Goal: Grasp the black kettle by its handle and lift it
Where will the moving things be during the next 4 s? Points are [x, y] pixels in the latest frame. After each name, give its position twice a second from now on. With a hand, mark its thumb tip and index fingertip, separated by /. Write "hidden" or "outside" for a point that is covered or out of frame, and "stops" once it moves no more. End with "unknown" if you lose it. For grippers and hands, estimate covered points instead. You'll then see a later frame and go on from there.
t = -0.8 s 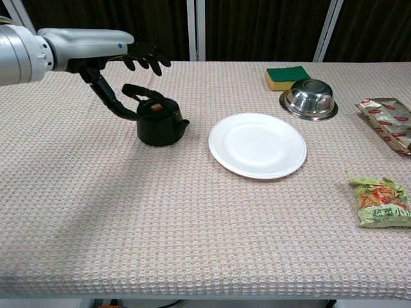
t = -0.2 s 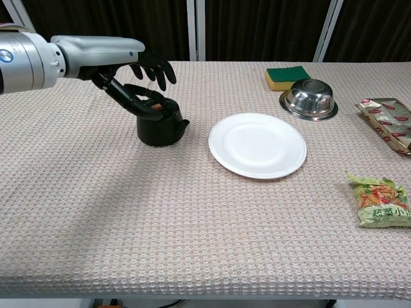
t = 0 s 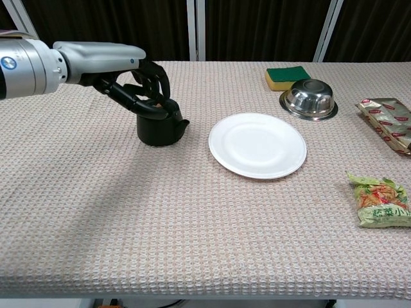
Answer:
black kettle: [159, 119] [159, 119] [158, 120] [153, 122] [143, 128] [137, 127] [134, 122] stops
five-fingered robot hand: [166, 116]/[167, 100] [162, 120]/[155, 106] [158, 128]/[147, 111] [155, 133]/[143, 113] [157, 130]/[141, 111] [155, 130]/[145, 106] [155, 124]/[148, 98] [160, 116]/[148, 93] [162, 103]/[148, 91]

